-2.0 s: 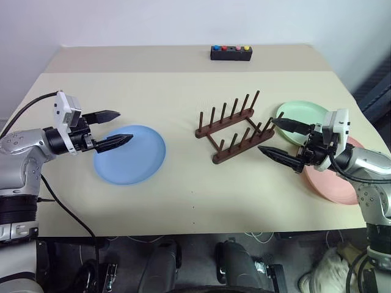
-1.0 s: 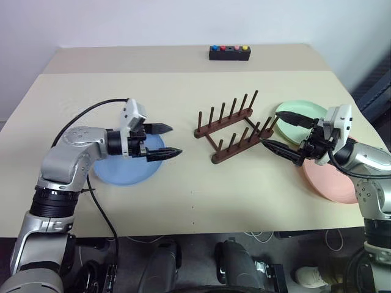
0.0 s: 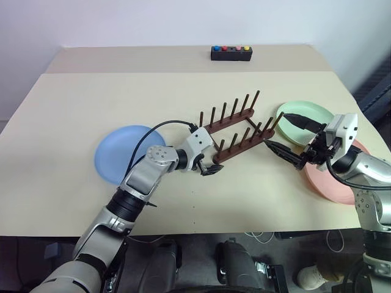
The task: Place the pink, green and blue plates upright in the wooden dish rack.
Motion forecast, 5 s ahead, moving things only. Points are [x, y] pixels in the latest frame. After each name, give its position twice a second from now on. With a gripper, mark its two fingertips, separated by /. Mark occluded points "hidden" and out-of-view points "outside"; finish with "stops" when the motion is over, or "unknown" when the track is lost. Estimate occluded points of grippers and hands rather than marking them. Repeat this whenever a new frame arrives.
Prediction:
wooden dish rack: [237, 129] [236, 128] [229, 126] [230, 136] [234, 137] [235, 137] stops
left gripper: [208, 149]/[224, 166] [215, 155]/[221, 160] [210, 154]/[214, 158] [195, 156]/[200, 167] [199, 153]/[203, 164] [201, 151]/[205, 164] [198, 137]/[203, 155] [184, 121]/[186, 124] [209, 171]/[211, 173] [207, 170]/[208, 172] [208, 162]/[209, 164]
right gripper: [283, 115]/[264, 140] [284, 114]/[265, 140] [287, 112]/[267, 137] [301, 97]/[277, 122] [302, 96]/[278, 120] [303, 96]/[278, 120] [300, 99]/[279, 120] [285, 117]/[282, 120] [269, 154]/[268, 156] [263, 162]/[262, 164] [260, 155]/[259, 157]

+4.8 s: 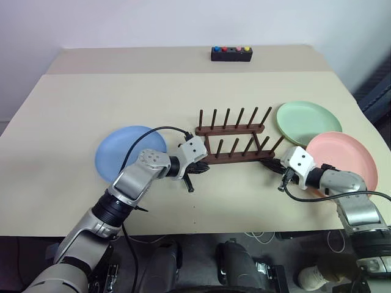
wooden dish rack: [236, 138] [237, 131] [237, 125] [235, 119] [233, 115] stops
left gripper: [208, 165]/[210, 168] [208, 157]/[209, 159] [207, 149]/[209, 152] [206, 143]/[207, 145] [203, 138]/[205, 140] [202, 136]/[203, 138] [203, 134]/[204, 136] [197, 124]/[199, 132] [185, 102]/[187, 125] [182, 101]/[183, 130] [184, 115]/[184, 144]
right gripper: [260, 158]/[259, 160] [259, 152]/[258, 153] [257, 145]/[256, 147] [256, 138]/[255, 140] [255, 134]/[254, 136] [254, 132]/[252, 133] [253, 131]/[251, 132] [269, 131]/[264, 136] [305, 142]/[290, 157] [318, 154]/[302, 170] [316, 167]/[303, 179]

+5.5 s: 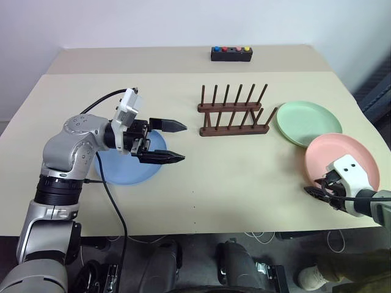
pink plate: [342, 168] [339, 159] [352, 108] [330, 51] [298, 43] [284, 54] [285, 63] [284, 72] [278, 79] [273, 86] [271, 89]
green plate: [309, 125] [305, 120] [302, 120] stops
left gripper: [187, 128]/[185, 157] [186, 128]/[184, 158] [185, 127]/[184, 156] [180, 123]/[182, 150] [173, 122]/[178, 149] [170, 123]/[176, 150] [170, 124]/[176, 152] [170, 124]/[176, 152] [170, 121]/[176, 149] [170, 118]/[177, 146] [170, 116]/[177, 145]
right gripper: [314, 181]/[304, 188] [320, 174]/[317, 176] [337, 119]/[335, 121] [340, 43]/[337, 44] [320, 29]/[318, 31] [304, 45]/[302, 46] [302, 56]/[300, 57] [301, 65]/[298, 67] [293, 73]/[291, 75] [287, 80]/[284, 82] [297, 71]/[294, 75]

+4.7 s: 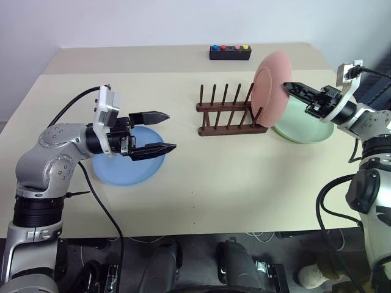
green plate: [302, 120] [302, 120] [302, 120] [302, 120] [308, 119] [327, 108] [354, 18] [314, 9] [276, 27] [261, 52] [257, 63]
right gripper: [285, 82]/[282, 84] [305, 64]/[301, 69] [319, 103]/[304, 121] [301, 132]/[291, 154] [302, 136]/[298, 140] [315, 114]/[313, 117] [364, 6]/[362, 8] [341, 5]/[338, 6] [298, 14]/[295, 16] [277, 43]/[275, 45] [272, 56]/[269, 57]

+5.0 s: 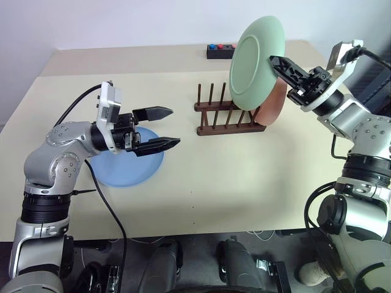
pink plate: [270, 90] [274, 90] [279, 90] [283, 90] stops
green plate: [257, 63] [251, 72] [246, 81] [241, 89] stops
left gripper: [173, 111]/[181, 140] [173, 111]/[180, 140] [173, 111]/[180, 140] [172, 111]/[180, 140] [137, 106]/[150, 127] [92, 109]/[113, 121] [97, 125]/[115, 130] [102, 140]/[117, 140] [104, 149]/[115, 147] [105, 151]/[114, 150] [107, 153]/[120, 152]
right gripper: [272, 56]/[269, 57] [264, 64]/[262, 65] [258, 72]/[255, 73] [255, 76]/[251, 78] [258, 84]/[257, 105] [258, 94]/[261, 131] [254, 97]/[255, 133] [249, 100]/[249, 135] [246, 101]/[246, 136] stops

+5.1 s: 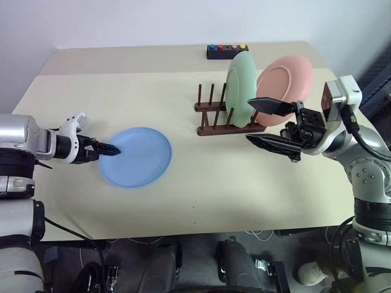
blue plate: [136, 157] [136, 157] [139, 143] [146, 102] [155, 63] [160, 50] [166, 52] [176, 52] [187, 53] [197, 54] [198, 44]
left gripper: [108, 154]/[121, 152] [108, 157]/[111, 157] [109, 144]/[112, 144] [114, 106]/[116, 106] [119, 73]/[121, 72] [122, 62]/[125, 61] [129, 65]/[131, 64] [139, 68]/[142, 67] [147, 71]/[150, 70] [156, 74]/[158, 73] [157, 71]/[159, 70]
right gripper: [247, 101]/[246, 136] [247, 101]/[246, 136] [247, 102]/[245, 136] [244, 105]/[241, 139] [242, 103]/[233, 137] [244, 87]/[228, 121] [236, 74]/[218, 106] [205, 125]/[204, 98] [205, 120]/[203, 94] [205, 115]/[202, 90] [201, 115]/[199, 91]

